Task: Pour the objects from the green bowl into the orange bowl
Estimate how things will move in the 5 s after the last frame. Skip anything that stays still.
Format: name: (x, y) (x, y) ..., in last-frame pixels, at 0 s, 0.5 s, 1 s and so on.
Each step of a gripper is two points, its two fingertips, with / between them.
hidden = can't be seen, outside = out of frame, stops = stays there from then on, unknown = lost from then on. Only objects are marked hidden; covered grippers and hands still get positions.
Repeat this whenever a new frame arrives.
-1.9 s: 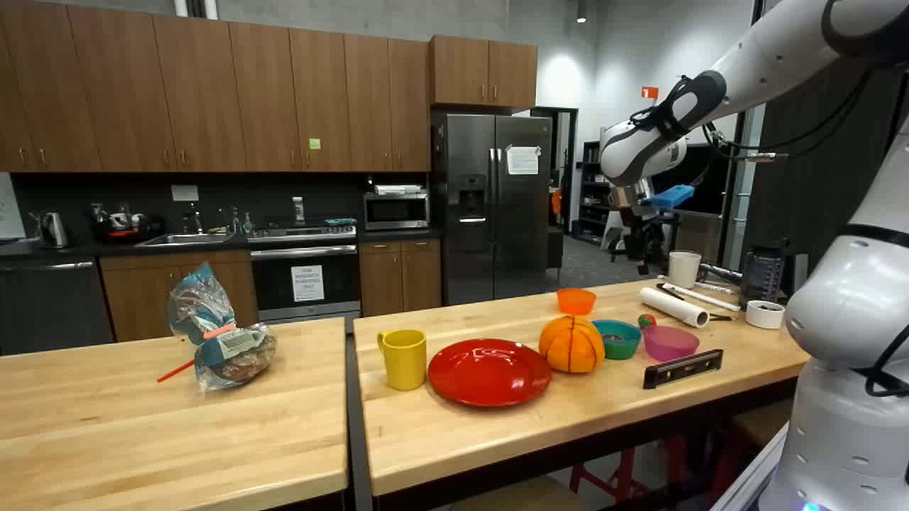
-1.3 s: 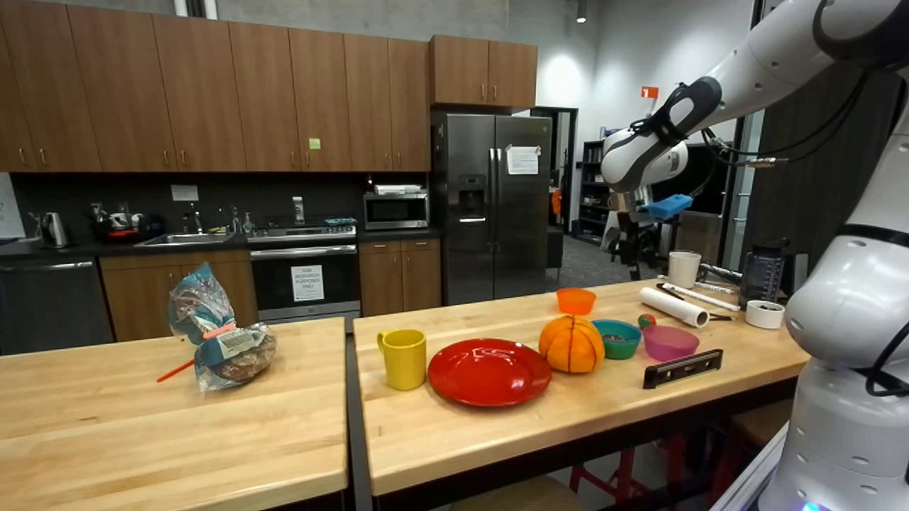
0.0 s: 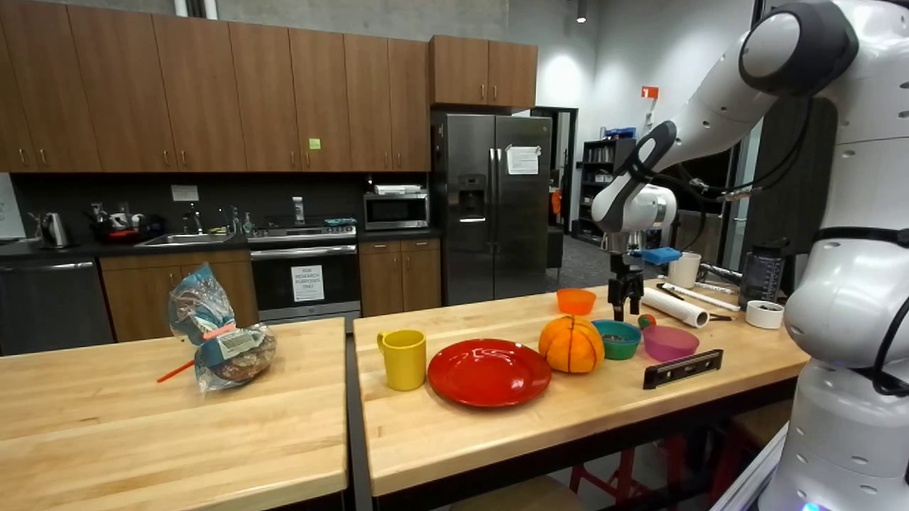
green bowl: (615, 339) (615, 339) (615, 339) (611, 335) (602, 323) (594, 307) (587, 288) (582, 278) stops
small multicoloured pieces: (614, 339) (614, 339) (614, 339) (608, 337) (600, 324) (592, 308) (585, 290) (579, 279) stops
gripper: (634, 315)/(620, 321) (628, 328)/(618, 333) (624, 328)/(622, 329) (623, 325)/(622, 325) (615, 318)/(614, 318) (611, 301)/(610, 302) (603, 281)/(601, 281) (599, 271)/(598, 271) stops

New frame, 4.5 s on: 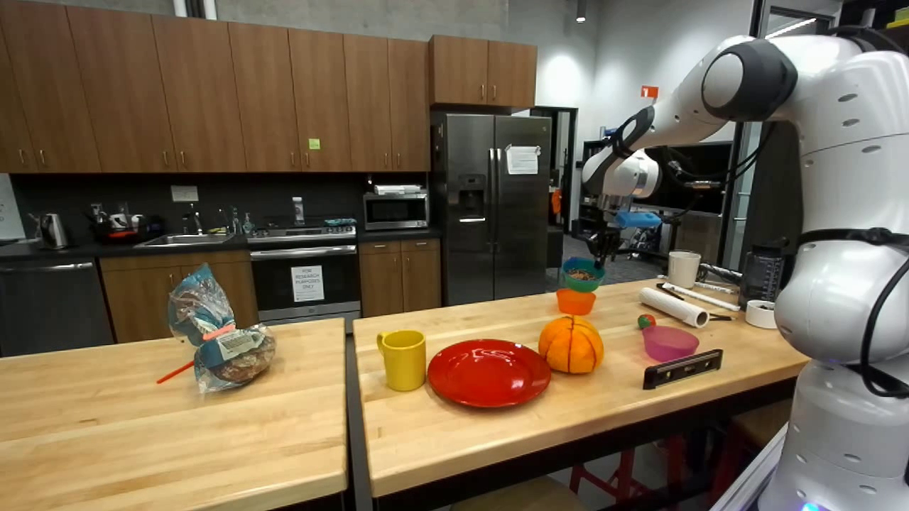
green bowl: (581, 275) (579, 278) (577, 280) (577, 284) (584, 290) (591, 292) (595, 285) stops
small multicoloured pieces: (578, 277) (577, 280) (575, 283) (575, 286) (583, 292) (590, 294) (594, 288) stops
gripper: (599, 269)/(598, 269) (597, 275)/(595, 275) (591, 273)/(590, 273) (594, 278)/(593, 279) (599, 284)/(598, 284) (609, 287)/(607, 287) (613, 274)/(612, 275) (609, 263)/(608, 264) stops

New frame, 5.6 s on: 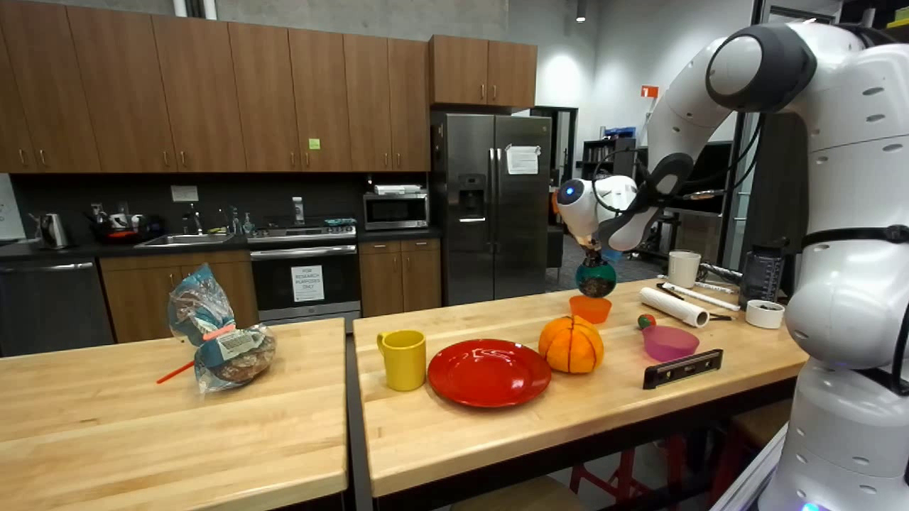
green bowl: (595, 278) (596, 277) (596, 275) (596, 274) (596, 273) (596, 273) (594, 277) (587, 287) (576, 294) (576, 290) (585, 272)
small multicoloured pieces: (596, 287) (596, 287) (596, 287) (595, 287) (596, 286) (596, 286) (595, 290) (588, 300) (576, 307) (576, 303) (586, 286)
gripper: (605, 261)/(605, 262) (602, 259)/(601, 260) (604, 257)/(603, 259) (605, 254)/(604, 256) (606, 255)/(605, 257) (608, 256)/(607, 258) (609, 259)/(608, 261) (600, 273)/(599, 274) (588, 283)/(587, 284) (586, 279)/(585, 280) (598, 256)/(597, 257)

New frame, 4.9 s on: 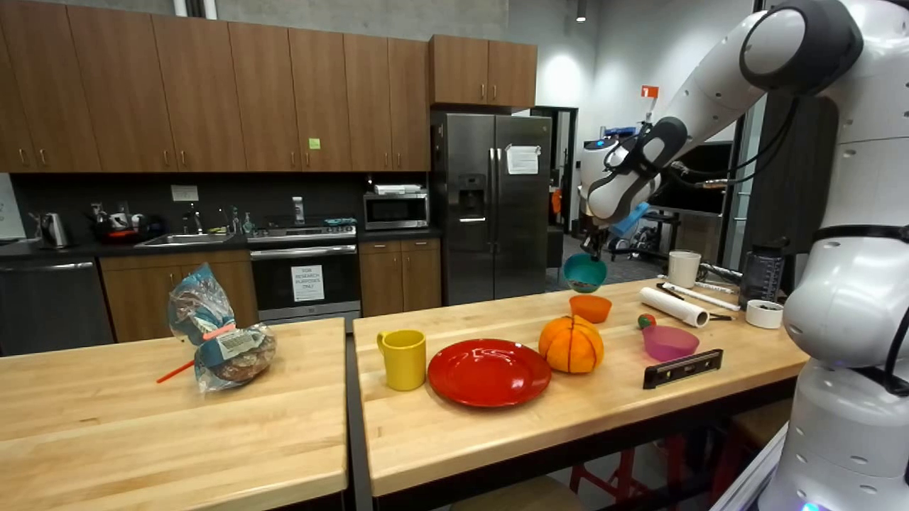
green bowl: (584, 273) (590, 267) (596, 264) (600, 271) (602, 277) (598, 275) (598, 272) (597, 269) stops
small multicoloured pieces: (585, 287) (590, 281) (594, 278) (599, 284) (601, 290) (596, 292) (595, 296) (592, 305) stops
gripper: (597, 259)/(596, 260) (604, 245)/(603, 247) (608, 249)/(607, 250) (612, 255)/(612, 256) (613, 259)/(612, 261) (608, 256)/(607, 258) (610, 253)/(609, 255) (608, 250)/(607, 252) stops

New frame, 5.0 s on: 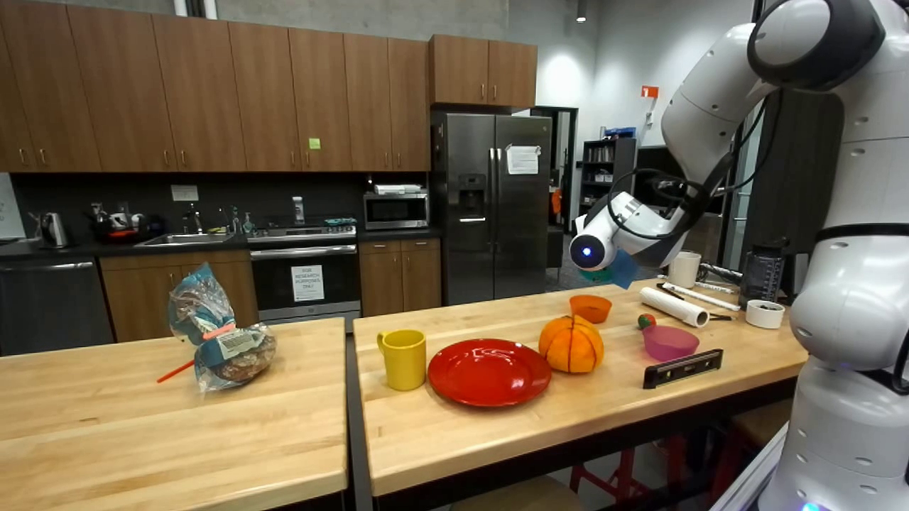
green bowl: (599, 264) (599, 264) (596, 263) (595, 262) (593, 261) (591, 260) (590, 258) (585, 254) (574, 259) (563, 270) (551, 306)
gripper: (608, 245)/(607, 247) (607, 244)/(606, 246) (605, 243)/(604, 245) (605, 240)/(604, 242) (604, 235)/(603, 237) (604, 232)/(603, 233) (606, 229)/(605, 231) (598, 239)/(597, 240) (590, 245)/(588, 246) (580, 259)/(578, 260) (572, 301)/(571, 302)

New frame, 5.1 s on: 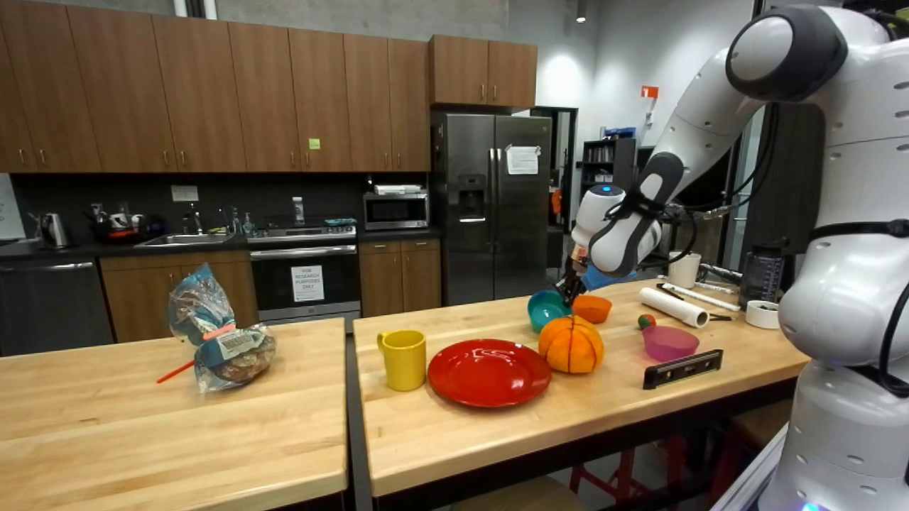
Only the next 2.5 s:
green bowl: (550, 311) (550, 296) (551, 286) (547, 299) (543, 313) (540, 324)
gripper: (568, 305)/(567, 305) (548, 283)/(546, 284) (572, 279)/(570, 279) (569, 298)/(568, 298) (561, 308)/(560, 309) (560, 306)/(554, 308)

